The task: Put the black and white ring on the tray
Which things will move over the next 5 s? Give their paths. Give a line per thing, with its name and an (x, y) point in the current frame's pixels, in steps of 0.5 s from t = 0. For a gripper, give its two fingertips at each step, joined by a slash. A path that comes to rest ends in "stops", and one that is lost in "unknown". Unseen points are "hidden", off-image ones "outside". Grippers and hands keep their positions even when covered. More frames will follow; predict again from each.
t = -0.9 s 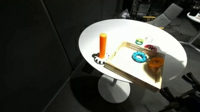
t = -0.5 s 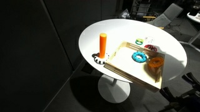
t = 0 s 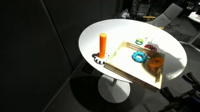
gripper: (199, 15)/(187, 16) (183, 23)/(172, 26) (175, 32)/(164, 35) (173, 37)/(162, 40) (173, 40)/(163, 44) (170, 42)/(160, 45) (167, 43)/(157, 46) (164, 44)/(155, 48) (162, 44)/(153, 48) (159, 47)/(155, 49) (157, 46)/(156, 47)

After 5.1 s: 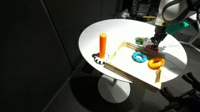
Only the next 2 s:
black and white ring: (153, 47) (150, 40) (146, 34) (144, 31) (143, 47)
gripper: (157, 46)/(155, 47) (154, 39)/(153, 40) (150, 33)/(148, 33) (147, 31)/(146, 32) (154, 30)/(152, 31)

